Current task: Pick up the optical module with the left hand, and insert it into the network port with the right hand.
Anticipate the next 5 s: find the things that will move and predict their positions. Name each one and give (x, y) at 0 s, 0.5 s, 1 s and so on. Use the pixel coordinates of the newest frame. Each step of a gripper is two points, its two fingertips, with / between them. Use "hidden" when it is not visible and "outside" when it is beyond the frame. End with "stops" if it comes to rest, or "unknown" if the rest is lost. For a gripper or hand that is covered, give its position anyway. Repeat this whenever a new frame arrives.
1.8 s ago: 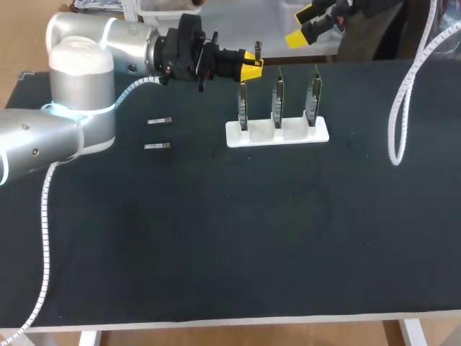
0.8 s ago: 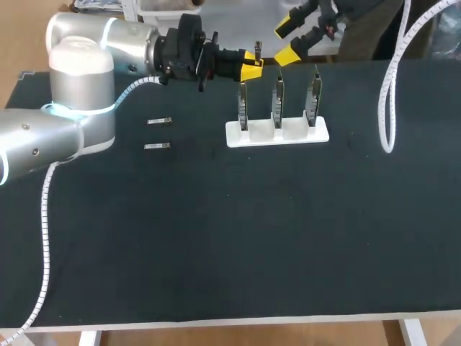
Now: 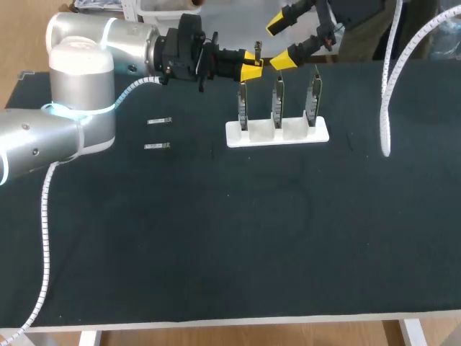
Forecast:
robot's left gripper: (262, 65)/(261, 70) (262, 65)/(261, 70) (262, 65)/(261, 70) (262, 65)/(261, 70) (262, 65)/(261, 70) (262, 65)/(261, 70) (262, 65)/(261, 70) (263, 58)/(260, 76) (265, 51)/(258, 84) (244, 45)/(240, 75) (247, 49)/(243, 81)
robot's right gripper: (274, 63)/(271, 32) (265, 66)/(260, 35) (259, 64)/(254, 34) (254, 65)/(249, 36) (253, 63)/(248, 34) (252, 56)/(249, 40) (251, 50)/(250, 45) stops

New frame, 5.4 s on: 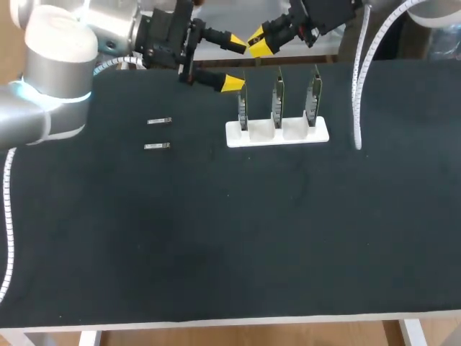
small metal optical module: (256, 53) (256, 53) (246, 55) (246, 61) (249, 64) (251, 68) (250, 70) (248, 70) stops
robot's left gripper: (245, 50)/(242, 83) (224, 46)/(224, 79) stops
robot's right gripper: (251, 50)/(250, 46) (251, 50)/(250, 46) (241, 54)/(240, 49) (243, 52)/(242, 48) (244, 58)/(242, 54) (247, 65)/(245, 61) (245, 71)/(244, 67) (242, 69)/(241, 65) (241, 64)/(240, 60) (243, 70)/(242, 66) (241, 66)/(240, 62)

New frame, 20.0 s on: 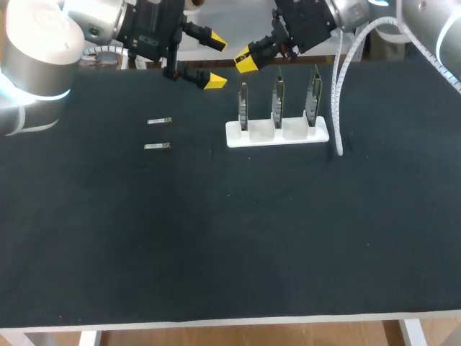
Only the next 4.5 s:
small metal optical module: (243, 71) (243, 76) (243, 81) (243, 86) stops
robot's right gripper: (238, 67)/(237, 63) (237, 71)/(236, 67) (237, 72)/(236, 68) (240, 81)/(234, 61) (240, 82)/(233, 60) (240, 75)/(232, 51) (238, 69)/(234, 57) (236, 63)/(236, 62) (237, 65)/(237, 64) (239, 71)/(239, 71)

